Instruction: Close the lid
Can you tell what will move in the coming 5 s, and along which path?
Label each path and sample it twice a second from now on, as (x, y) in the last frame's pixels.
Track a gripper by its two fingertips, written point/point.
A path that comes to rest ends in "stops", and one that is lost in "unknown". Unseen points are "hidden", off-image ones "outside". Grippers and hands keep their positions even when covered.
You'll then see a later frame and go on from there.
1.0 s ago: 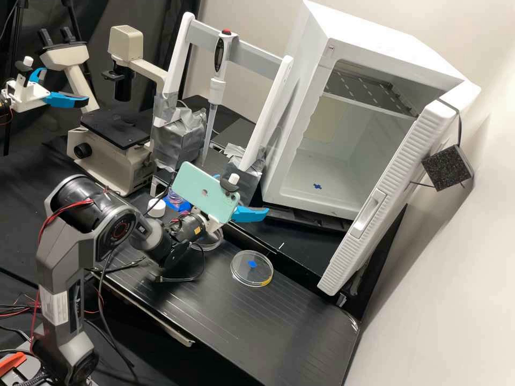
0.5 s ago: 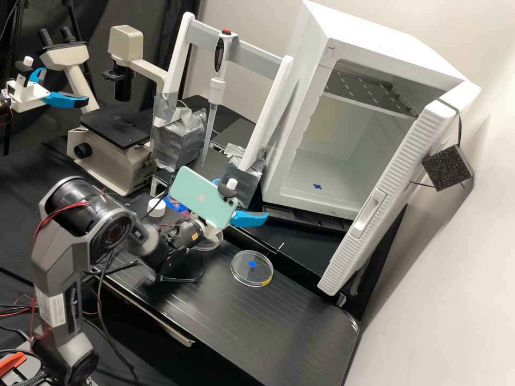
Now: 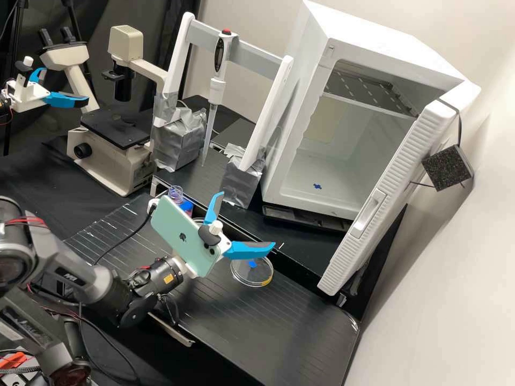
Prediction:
clear petri dish lid: (252, 268) (252, 268) (252, 268) (252, 268) (252, 268) (252, 267) (251, 267) (244, 253) (233, 232) (211, 212) (201, 221)
robot's right gripper: (264, 247)/(219, 200) (267, 282)/(228, 228) (266, 293)/(228, 241) (266, 292)/(227, 244) (265, 281)/(236, 247) (265, 280)/(236, 246) (265, 280)/(236, 247) (265, 281)/(237, 247) (271, 272)/(242, 231) (228, 217)/(187, 194) (220, 224)/(179, 208)

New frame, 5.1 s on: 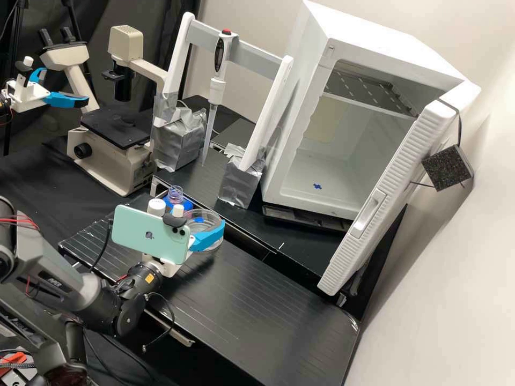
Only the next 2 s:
clear petri dish lid: (201, 224) (200, 229) (204, 233) stops
robot's right gripper: (221, 228)/(179, 211) (219, 235)/(177, 219) (222, 242)/(181, 225) (231, 252)/(176, 226) (228, 241)/(171, 215)

